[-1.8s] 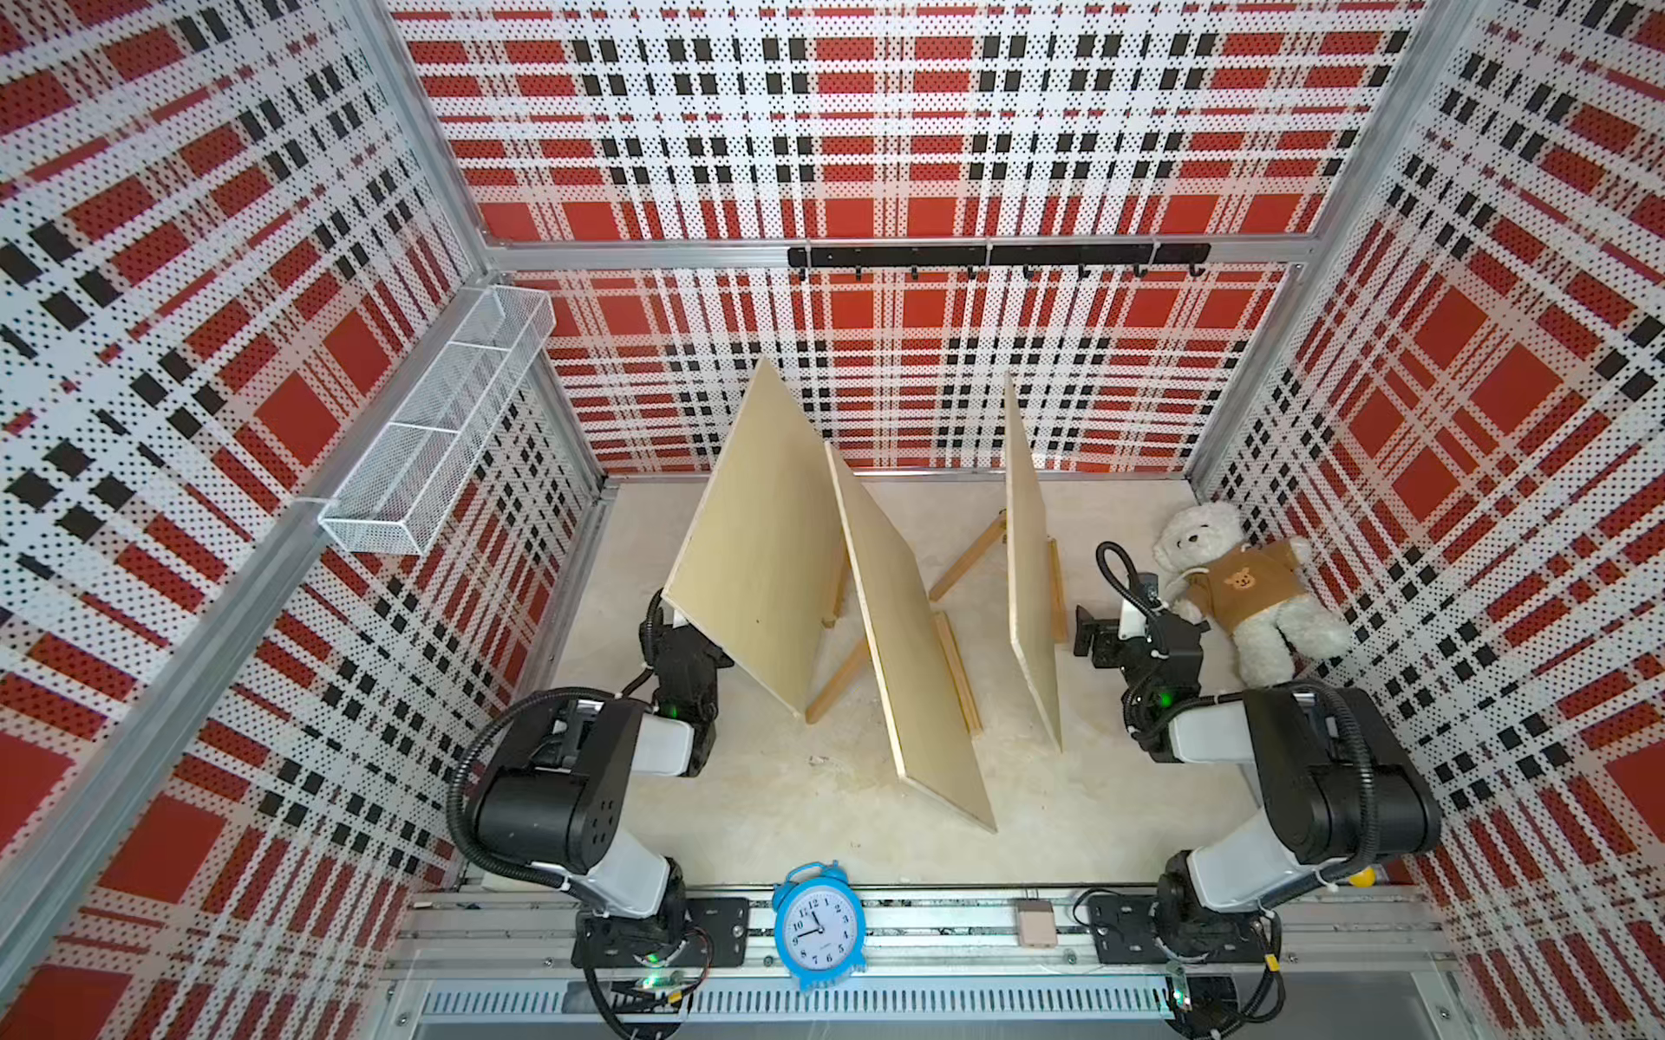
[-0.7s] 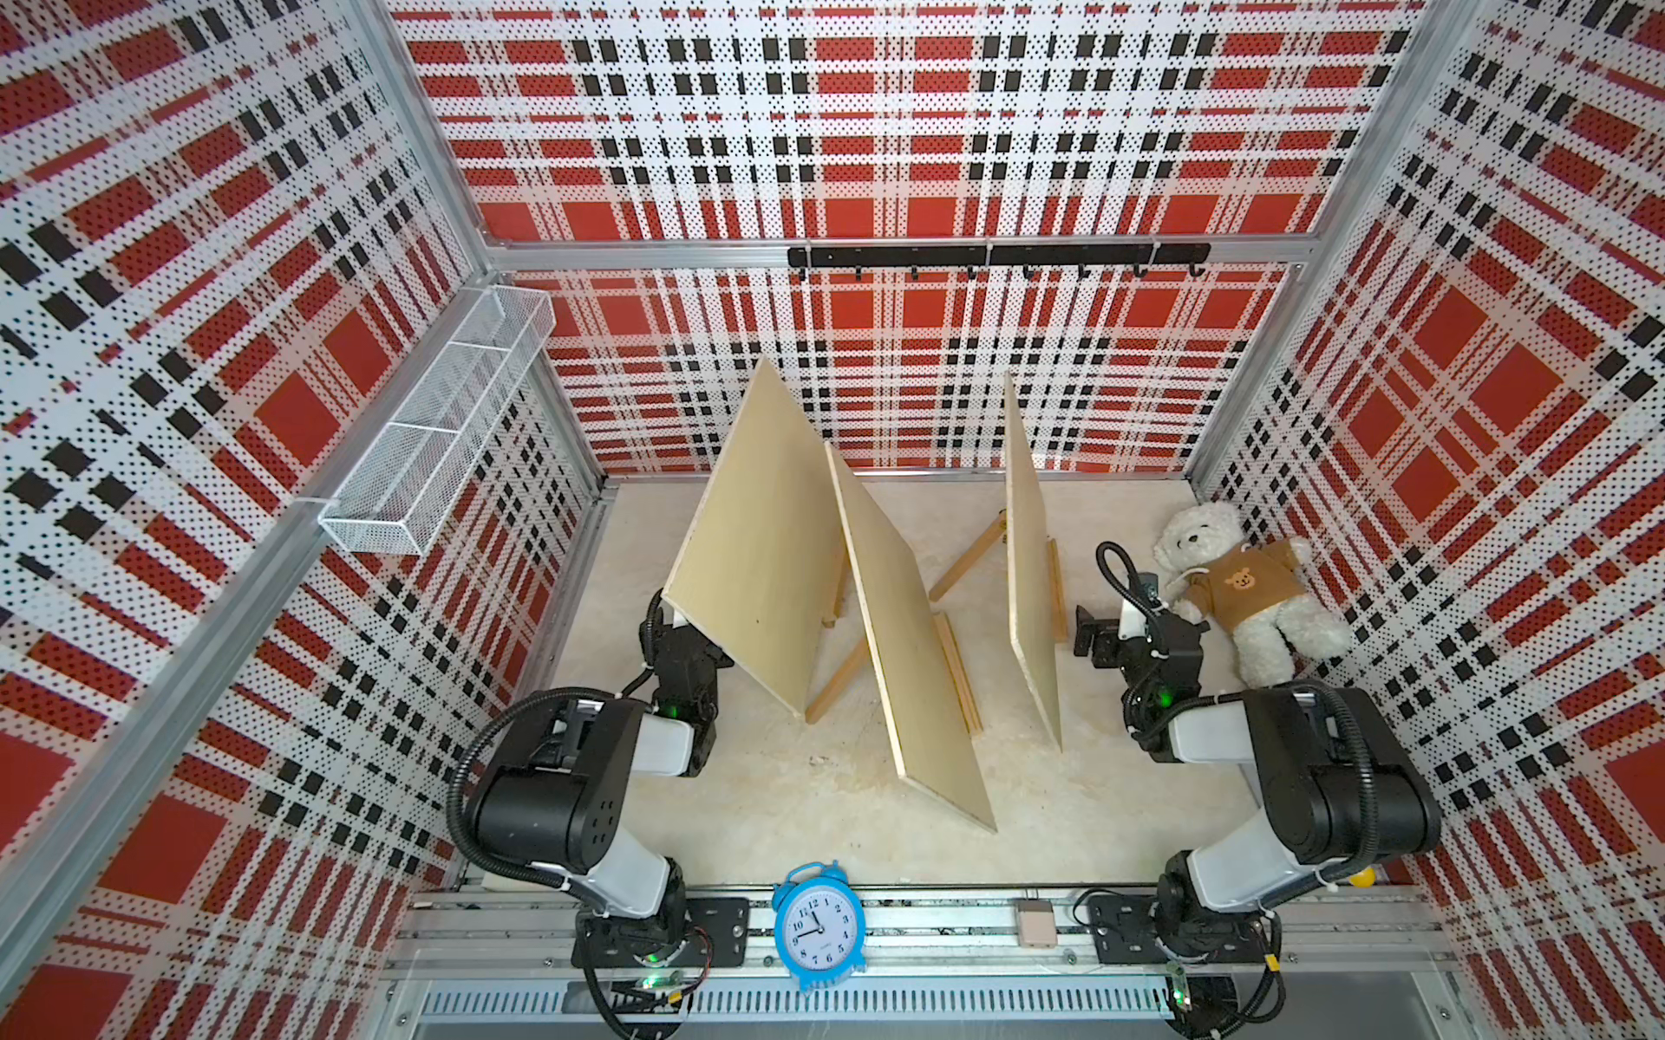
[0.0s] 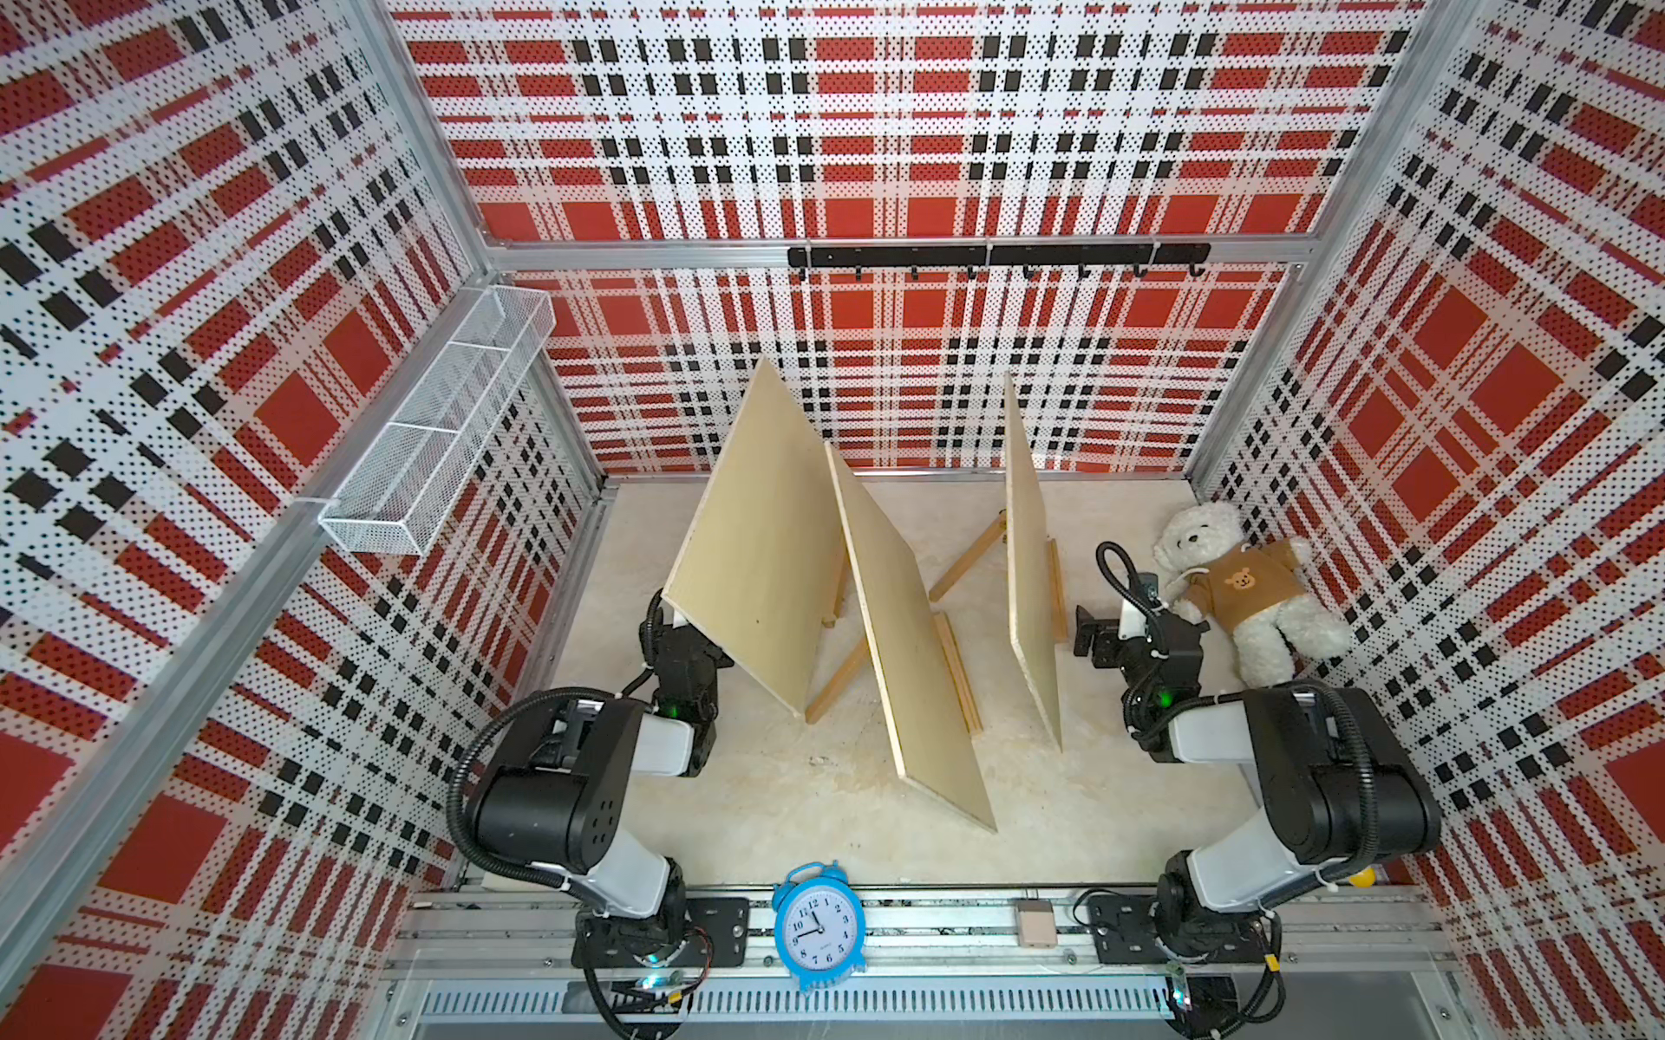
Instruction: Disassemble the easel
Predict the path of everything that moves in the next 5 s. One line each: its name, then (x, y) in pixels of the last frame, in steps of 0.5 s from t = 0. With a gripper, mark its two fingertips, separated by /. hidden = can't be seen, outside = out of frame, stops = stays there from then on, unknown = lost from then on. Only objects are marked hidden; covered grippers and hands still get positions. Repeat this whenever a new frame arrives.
robot's left gripper: (664, 611)/(727, 606) (667, 605)/(714, 600) (624, 565)/(678, 553) (525, 450)/(599, 434) (647, 489)/(707, 488) (679, 491)/(731, 484) (684, 467)/(723, 464) (688, 471)/(726, 466) (692, 476)/(726, 471) (703, 477)/(731, 473) (721, 477)/(744, 473)
robot's right gripper: (1080, 609)/(1142, 607) (1087, 609)/(1142, 609) (1123, 562)/(1176, 569) (1135, 503)/(1190, 514) (1099, 476)/(1143, 486) (1042, 478)/(1086, 486) (1020, 458)/(1066, 463) (1019, 441)/(1068, 437) (1017, 456)/(1066, 453) (1017, 468)/(1065, 468) (1017, 469)/(1067, 469)

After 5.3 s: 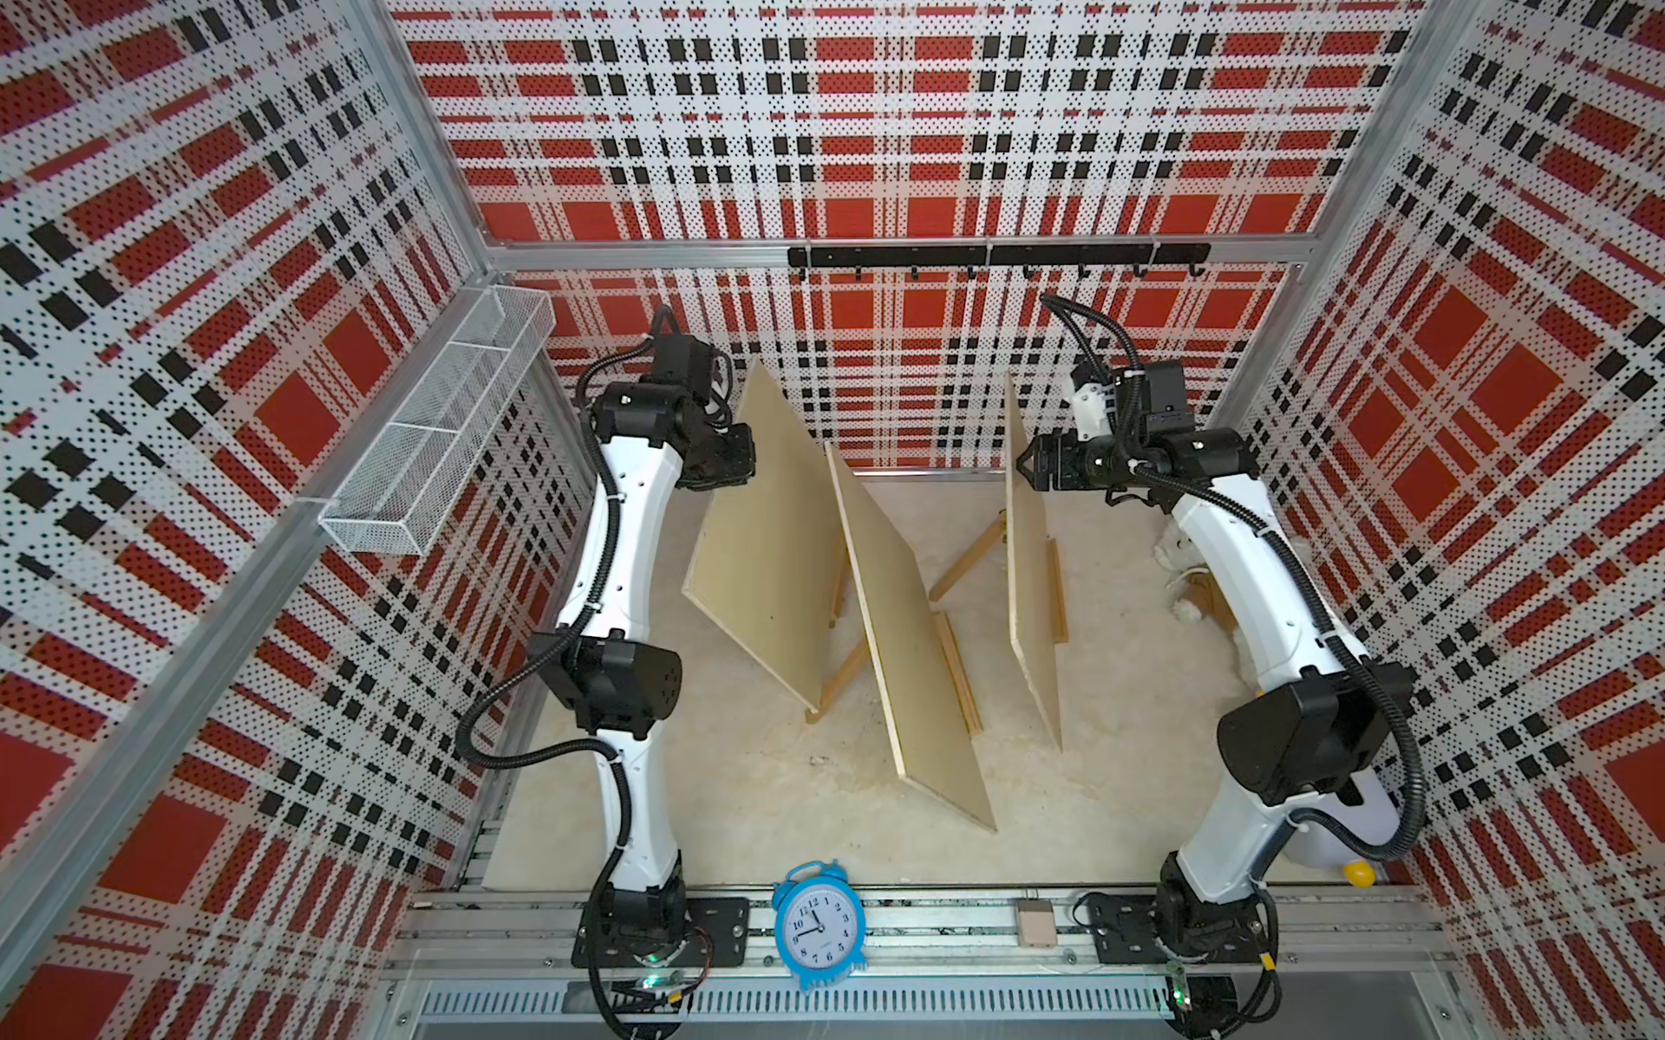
plywood board: (767, 538) (776, 539) (780, 540) (779, 536) (762, 517) (684, 550) (650, 581) (687, 629) (692, 620) (688, 638) (671, 652)
robot's left gripper: (734, 475)/(747, 472) (752, 471)/(760, 469) (774, 470)/(780, 470) (762, 476)/(769, 476) (741, 463)/(749, 462) (656, 507)/(665, 506) (626, 531)/(635, 530) (671, 559)/(678, 558) (671, 557)/(678, 556) (659, 572)/(666, 570) (631, 594)/(638, 592)
robot's right gripper: (1017, 464)/(1067, 463) (1016, 466)/(1066, 464) (1017, 475)/(1065, 473) (1016, 484)/(1064, 482) (1017, 486)/(1065, 483) (1016, 487)/(1064, 484) (1017, 486)/(1064, 481) (1033, 443)/(1084, 432) (922, 420)/(966, 384) (877, 473)/(917, 437) (882, 487)/(923, 451)

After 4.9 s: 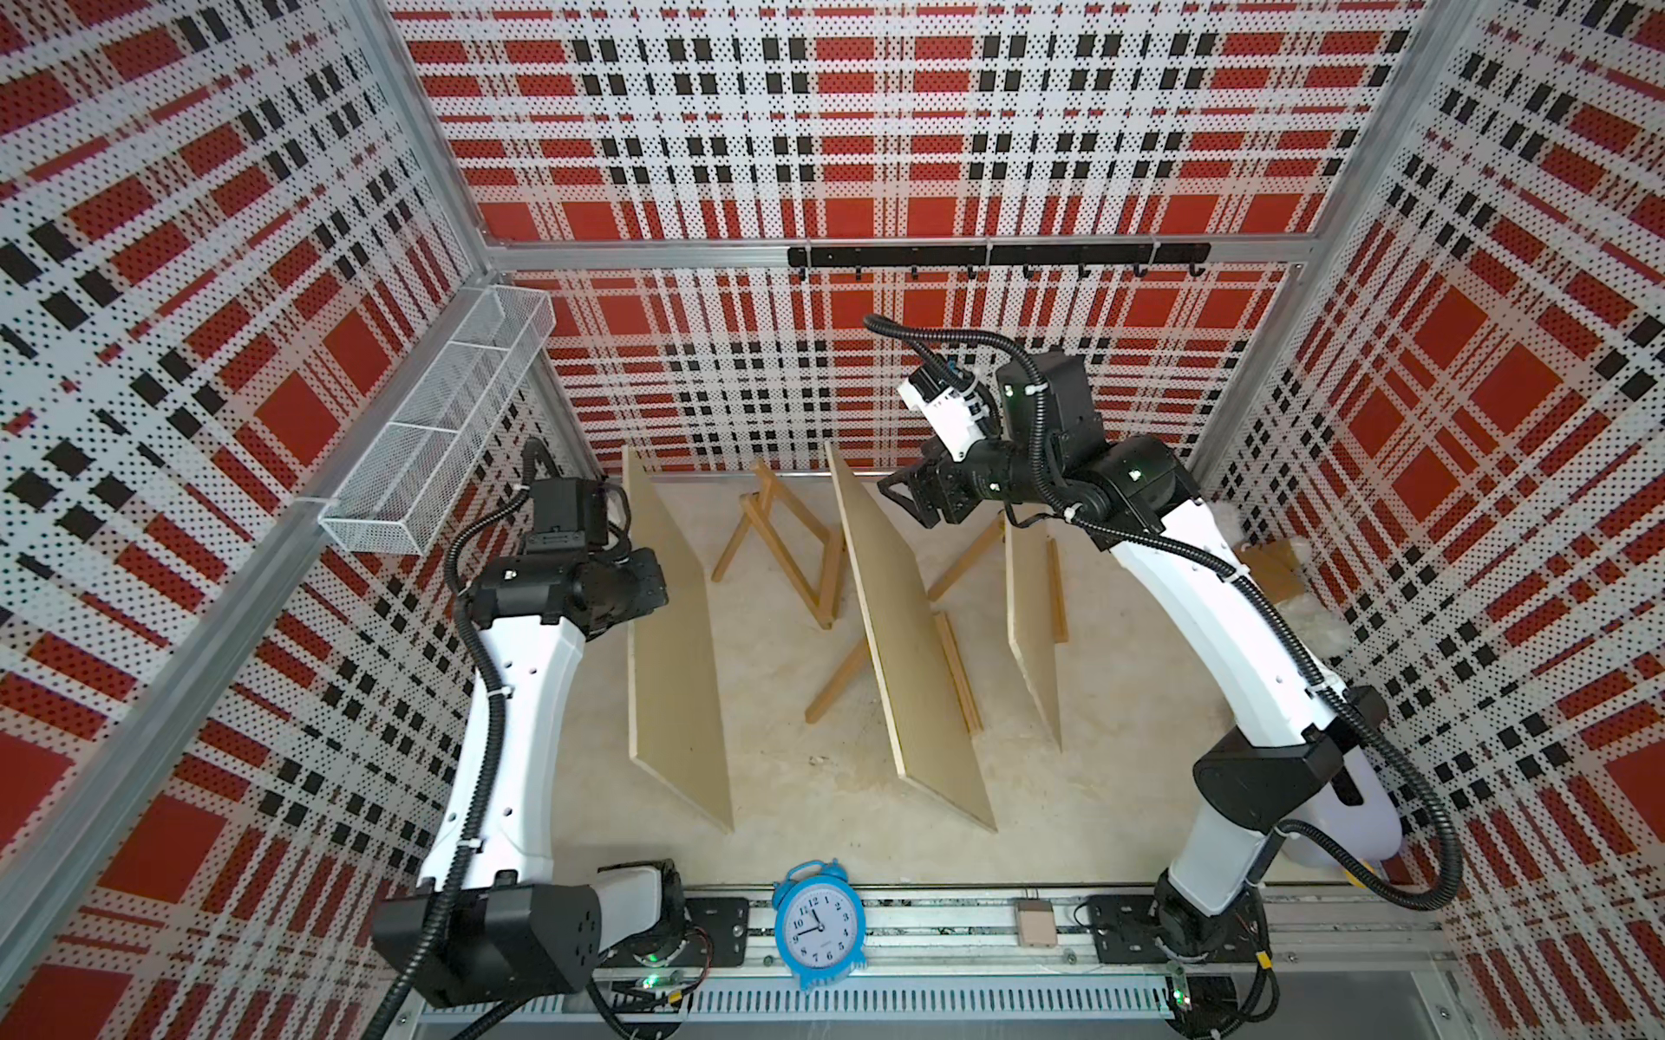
plywood board: (676, 647) (656, 666) (666, 660) (670, 660) (662, 657) (658, 661) (669, 689) stops
robot's left gripper: (639, 591)/(645, 589) (604, 609)/(610, 606) (588, 628)/(595, 623) (581, 642)/(589, 636) (563, 651)/(572, 644) (553, 650)/(563, 641) (526, 689)/(555, 669) (538, 691)/(566, 675) (563, 716)/(586, 703) (541, 715)/(566, 705) (510, 695)/(539, 684)
robot's right gripper: (880, 487)/(920, 451) (885, 491)/(927, 452) (886, 494)/(928, 454) (886, 498)/(928, 459) (886, 500)/(928, 462) (885, 503)/(927, 465) (885, 502)/(928, 465) (887, 501)/(930, 463) (901, 492)/(945, 457) stops

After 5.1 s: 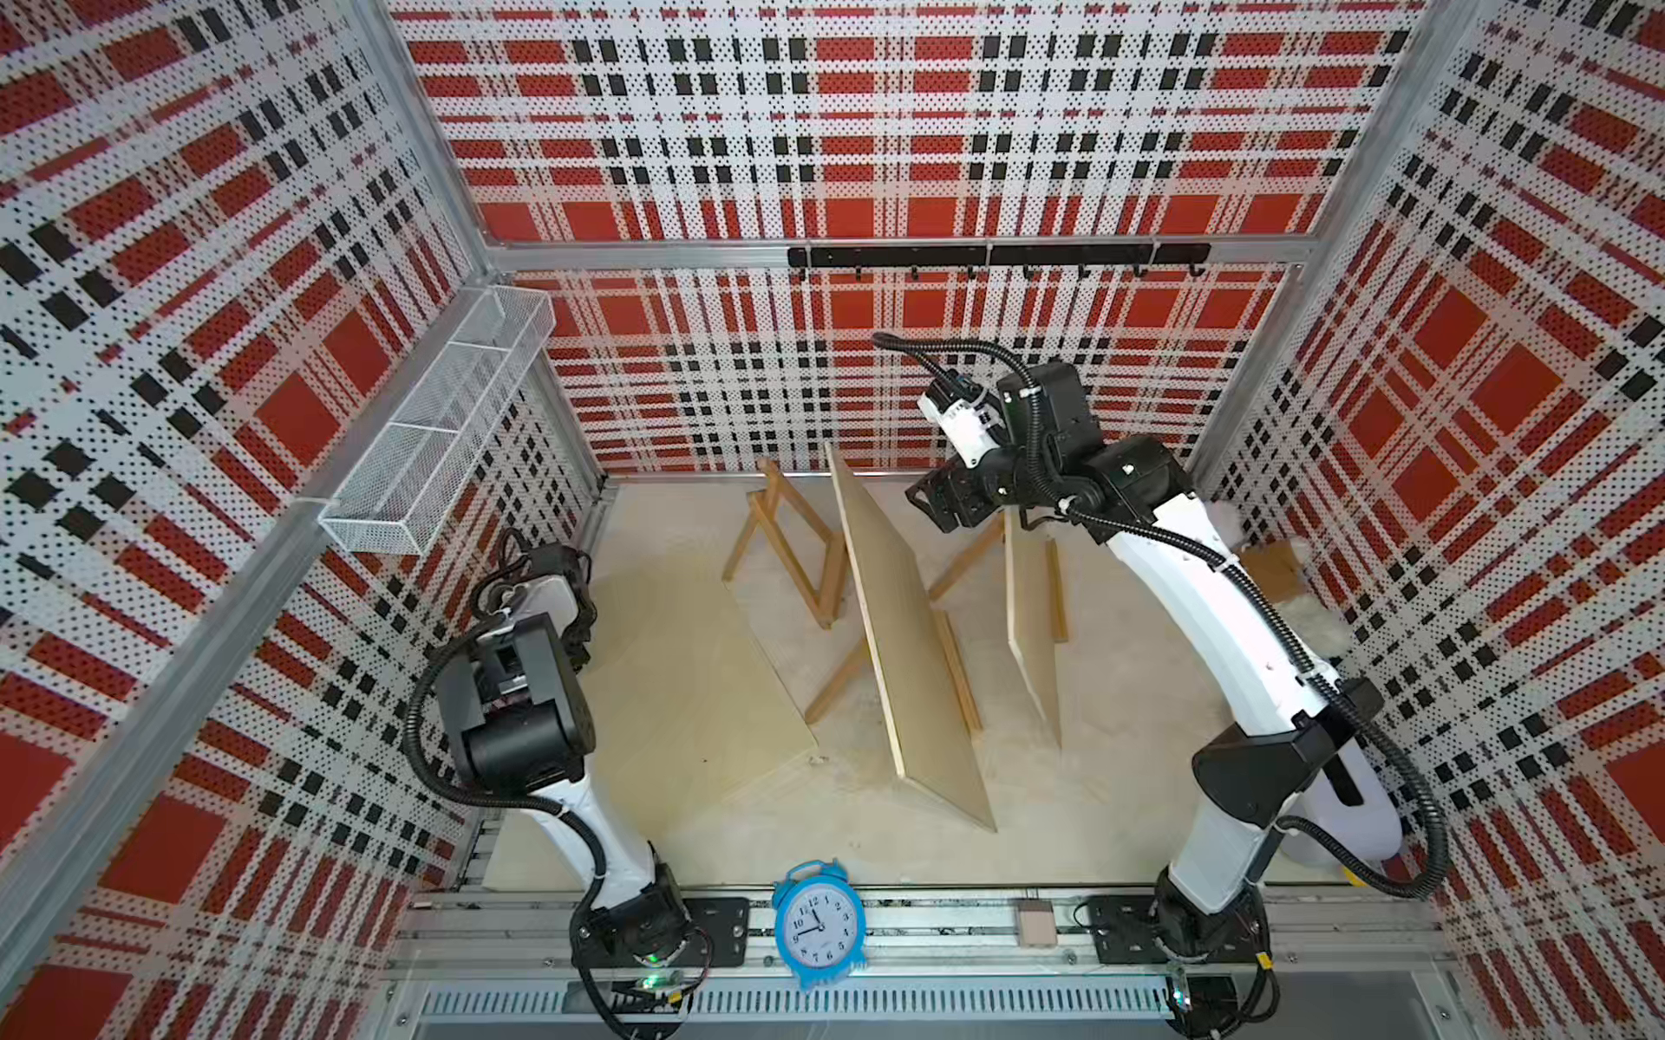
small wooden easel: (791, 538) (791, 538) (791, 538) (791, 538) (791, 538) (791, 538) (792, 538) (793, 538) (776, 541) (747, 540) (719, 538)
robot's left gripper: (510, 693)/(539, 683) (526, 678)/(550, 668) (652, 562)/(677, 555) (716, 508)/(742, 500) (736, 507)/(762, 498) (747, 500)/(770, 492) (756, 505)/(776, 500) (761, 505)/(771, 502) (740, 495)/(750, 493) (668, 448)/(681, 446) (639, 481)/(653, 481)
robot's right gripper: (908, 495)/(953, 462) (914, 497)/(960, 465) (918, 499)/(966, 468) (919, 499)/(966, 470) (923, 507)/(969, 479) (933, 501)/(979, 474) (939, 498)/(986, 471) (939, 497)/(985, 471) (935, 498)/(981, 472) (937, 486)/(979, 457) (889, 484)/(910, 439)

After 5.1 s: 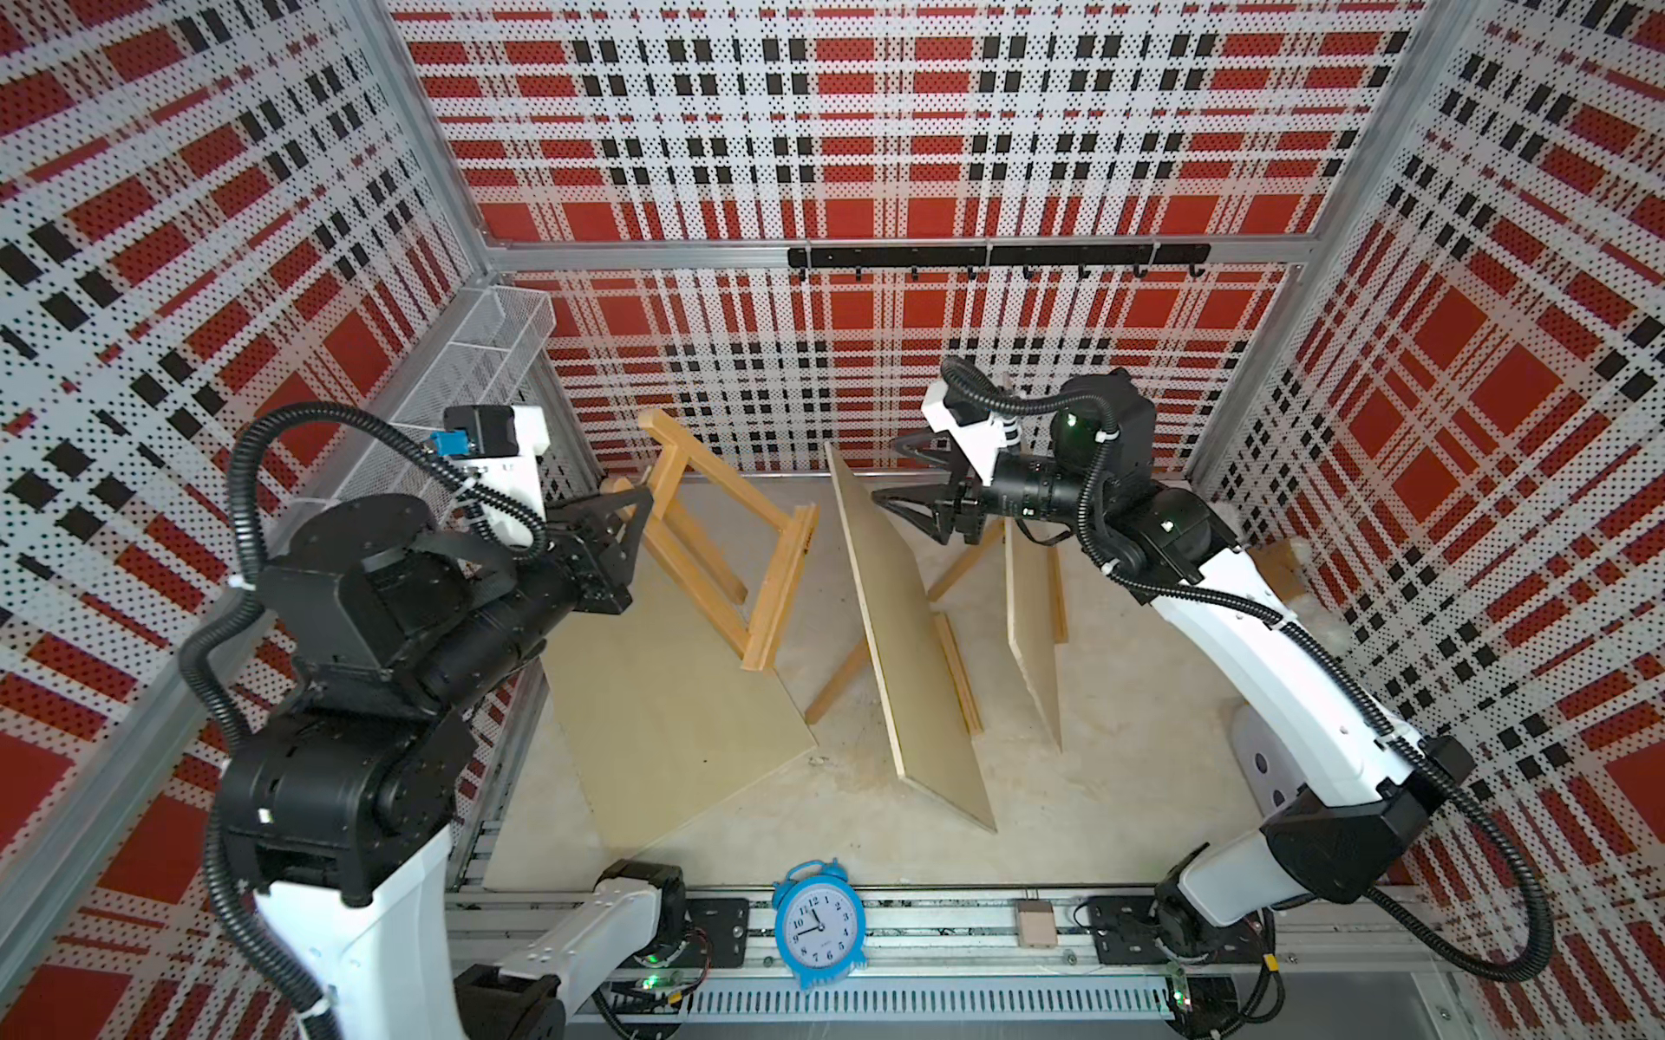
small wooden easel: (713, 538) (731, 556) (739, 551) (749, 530) (760, 508) (770, 486) (905, 369) (1113, 380) (1134, 469) (1141, 508) (1133, 531)
robot's left gripper: (638, 491)/(652, 491) (643, 500)/(656, 500) (653, 494)/(666, 494) (661, 483)/(674, 483) (665, 463)/(677, 463) (610, 449)/(655, 445) (530, 467)/(583, 449) (549, 518)/(591, 496) (563, 511)/(602, 489) stops
robot's right gripper: (873, 496)/(891, 447) (820, 523)/(828, 470) (782, 539)/(788, 493) (770, 533)/(777, 499) (770, 507)/(774, 492) (790, 458)/(796, 446) (930, 349)/(941, 338) (1143, 384)/(1158, 381) (1179, 472)/(1193, 470) (1173, 512)/(1186, 511) (1155, 527)/(1166, 526)

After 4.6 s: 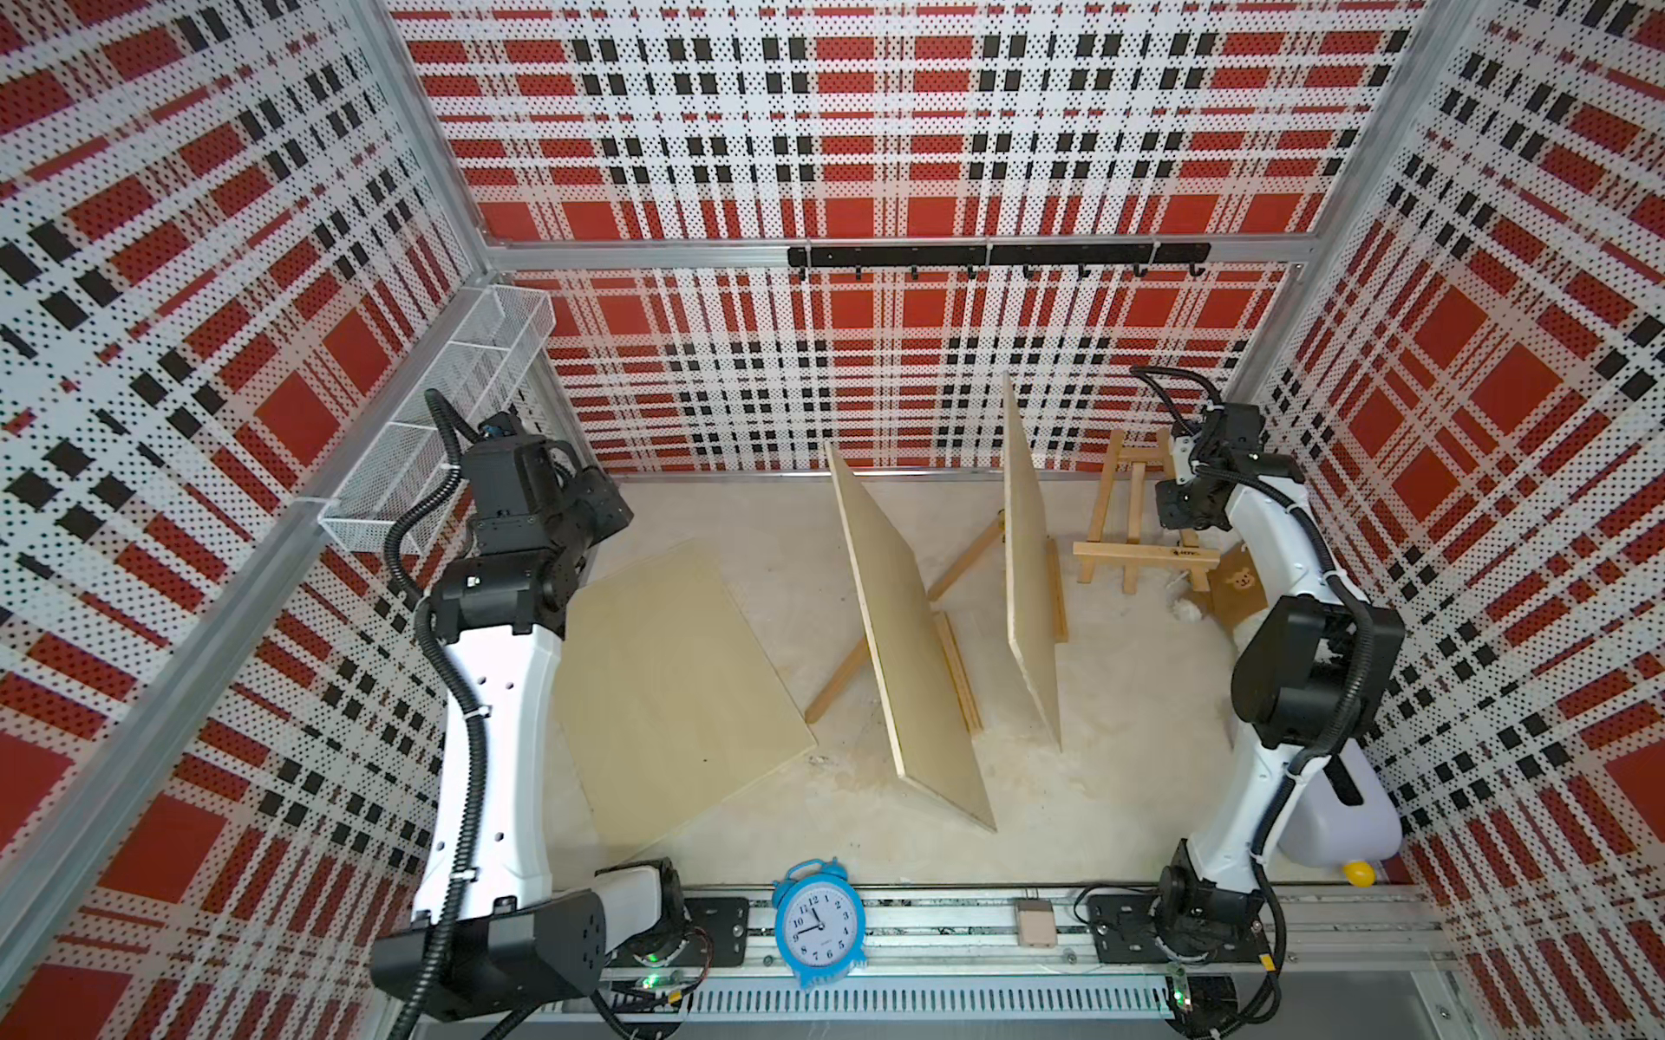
small wooden easel: (1142, 515) (1130, 535) (1121, 552) stops
robot's left gripper: (573, 505)/(609, 484) (573, 503)/(610, 483) (573, 510)/(609, 489) (579, 565)/(608, 547) (578, 609)/(602, 591) (542, 676)/(559, 661) (531, 704)/(548, 693) (543, 696)/(564, 682) (548, 667)/(568, 653) (538, 674)/(559, 662) (500, 700)/(522, 690)
robot's right gripper: (1171, 511)/(1183, 510) (1153, 531)/(1164, 529) (1142, 541)/(1153, 539) (1130, 547)/(1151, 543) (1123, 535)/(1152, 531) (1134, 451)/(1173, 453) (1106, 443)/(1144, 442) (1120, 453)/(1161, 452) (1137, 453)/(1181, 454) (1142, 457)/(1189, 458) (1138, 476)/(1185, 477)

